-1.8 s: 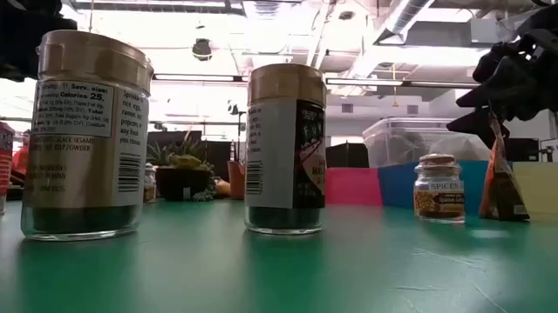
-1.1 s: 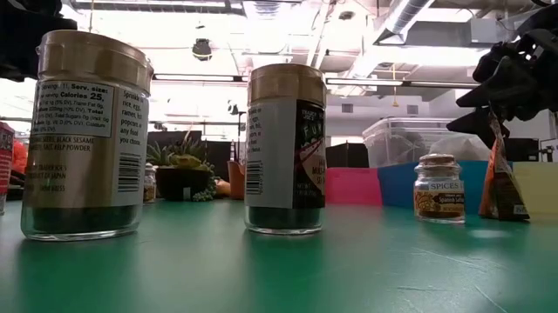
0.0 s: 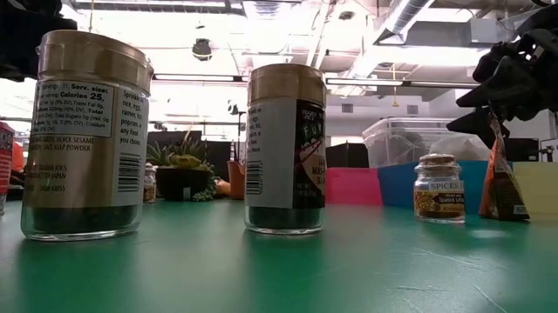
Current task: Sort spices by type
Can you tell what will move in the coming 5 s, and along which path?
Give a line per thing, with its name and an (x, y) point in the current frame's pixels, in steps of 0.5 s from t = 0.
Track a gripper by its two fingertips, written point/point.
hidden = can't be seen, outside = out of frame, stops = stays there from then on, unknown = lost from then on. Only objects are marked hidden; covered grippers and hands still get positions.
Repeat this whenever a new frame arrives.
small saffron jar with cork lid: (439, 189) (439, 189) (439, 189) (439, 189) (439, 189) (439, 189) (439, 189) (439, 189) (439, 189) (482, 186) (495, 189)
taco seasoning packet: (502, 170) (502, 170) (502, 170) (502, 170) (502, 170) (502, 170) (502, 170) (502, 170) (502, 170) (533, 160) (540, 161)
robot's left gripper: (116, 68)/(77, 50) (120, 71)/(84, 50) (121, 55)/(88, 25) (132, 57)/(109, 26) (145, 56)/(140, 37) (158, 51)/(151, 31) (159, 52)/(153, 31) (156, 59)/(150, 39) (156, 59)/(149, 41) (152, 67)/(144, 51) (151, 70)/(143, 54)
robot's right gripper: (456, 105)/(447, 129) (456, 105)/(446, 129) (452, 94)/(442, 120) (444, 46)/(432, 79) (430, 54)/(417, 81) (412, 75)/(399, 93) (465, 113)/(422, 121) (469, 174)/(414, 169) (453, 182)/(416, 178) (422, 179)/(408, 177) (477, 147)/(445, 147)

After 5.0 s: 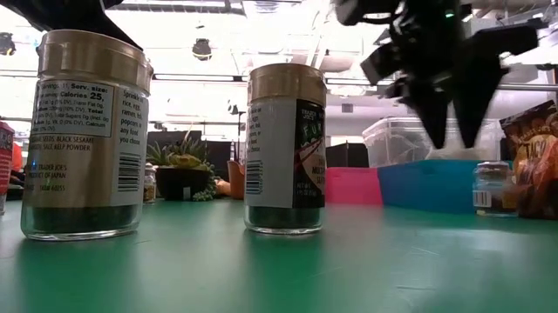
small saffron jar with cork lid: (495, 189) (495, 189) (495, 189) (472, 188) (448, 188) (425, 188) (422, 171) (420, 154) (418, 137) hidden hidden
robot's left gripper: (151, 70)/(143, 54) (151, 70)/(143, 55) (151, 70)/(143, 55) (151, 69)/(142, 55) (151, 69)/(142, 55) (153, 67)/(144, 54) (171, 80)/(170, 77) (194, 106)/(195, 106) (202, 98)/(204, 100) (198, 105)/(200, 106) (190, 109)/(192, 109)
robot's right gripper: (477, 147)/(445, 147) (527, 131)/(496, 137) (532, 168)/(505, 166) (474, 141)/(444, 151) (443, 177)/(405, 173) (434, 213)/(403, 206) (360, 151)/(350, 151) (345, 128)/(341, 128) (411, 146)/(408, 147) (423, 190)/(418, 188) (422, 179)/(418, 177)

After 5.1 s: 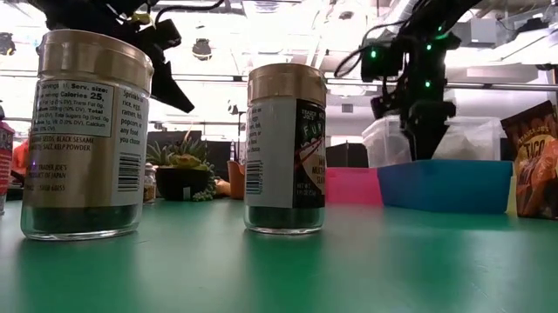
small saffron jar with cork lid: (145, 183) (145, 183) (152, 180) (191, 163) (229, 146) hidden hidden hidden hidden hidden hidden
robot's left gripper: (189, 107)/(191, 107) (151, 131)/(140, 123) (141, 174)/(129, 175) (161, 178)/(153, 180) (223, 141)/(217, 141) (297, 162)/(293, 164) (304, 170)/(298, 172) (254, 133)/(250, 131) (213, 104)/(211, 101) (202, 102)/(197, 99) (202, 102)/(197, 99)
robot's right gripper: (421, 171)/(417, 170) (390, 128)/(389, 128) (380, 122)/(376, 124) (379, 121)/(375, 121) (379, 120)/(376, 122) (401, 124)/(396, 126) (408, 124)/(402, 126) (368, 106)/(364, 110) (306, 142)/(301, 139) (301, 179)/(294, 175) (302, 197)/(296, 194)

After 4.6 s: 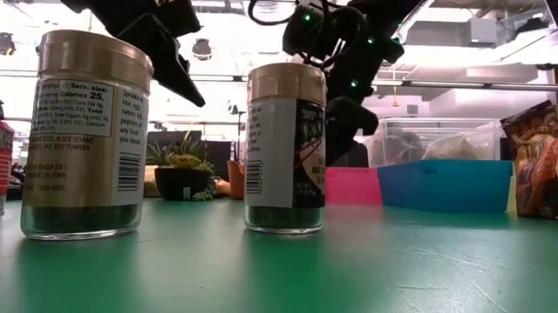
taco seasoning packet: (540, 161) (540, 161) (540, 161) (540, 161) (540, 161) (540, 161) (543, 163) (550, 168) (551, 168) (541, 165) (531, 162)
robot's left gripper: (202, 102)/(197, 99) (202, 103)/(197, 100) (212, 101)/(207, 98) (232, 128)/(229, 130) (233, 122)/(230, 123) (216, 103)/(212, 100) stops
robot's right gripper: (303, 181)/(295, 177) (303, 195)/(297, 192) (379, 134)/(374, 137) (434, 157)/(431, 156) (438, 177)/(437, 174) (452, 111)/(461, 115) (525, 103)/(544, 103) (538, 134)/(547, 133) (518, 114)/(518, 115) (521, 95)/(531, 100) (534, 133)/(537, 131)

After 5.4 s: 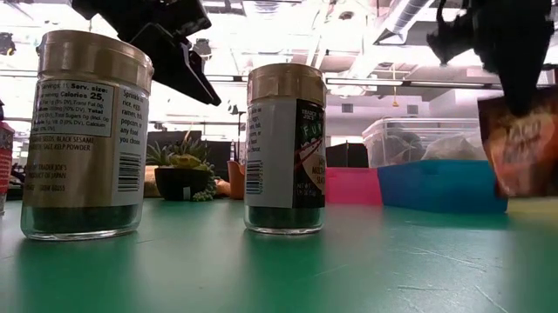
taco seasoning packet: (521, 143) (489, 94) (476, 118) (503, 149) (519, 167) stops
robot's left gripper: (217, 102)/(209, 102) (217, 101)/(210, 102) (217, 101)/(209, 103) (215, 103)/(207, 105) (215, 103)/(207, 104) (214, 99)/(208, 101) (221, 91)/(218, 94) (214, 98)/(211, 100) (209, 101)/(206, 103) (204, 106)/(199, 108) (220, 113)/(214, 107)
robot's right gripper: (522, 115)/(522, 115) (489, 72)/(489, 72) (477, 98)/(478, 98) (504, 116)/(504, 116) (508, 142)/(509, 139) (480, 97)/(464, 98) outside/(534, 96) outside/(541, 125) outside outside/(527, 147) (402, 112)/(372, 102)

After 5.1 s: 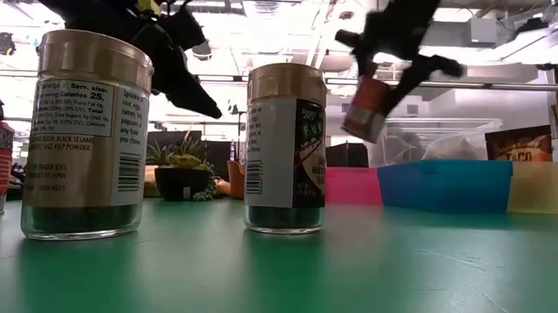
red spice tin: (367, 110) (337, 119) (332, 140) hidden hidden hidden hidden hidden hidden hidden hidden
robot's left gripper: (218, 112)/(213, 106) (213, 99)/(211, 96) (211, 113)/(207, 112) (204, 121)/(199, 120) (204, 121)/(199, 120) (199, 126)/(193, 126) (193, 122)/(190, 125) (152, 117)/(130, 121) (145, 136)/(112, 143) (143, 149)/(112, 154) (135, 160)/(103, 163)
robot's right gripper: (383, 116)/(357, 105) (336, 117)/(328, 105) (338, 142)/(333, 136) (346, 151)/(342, 147) (353, 158)/(348, 155) (352, 176)/(346, 172) (338, 138)/(335, 132) (315, 112)/(313, 115) (320, 108)/(319, 111) (314, 106)/(312, 108) (314, 103)/(311, 106)

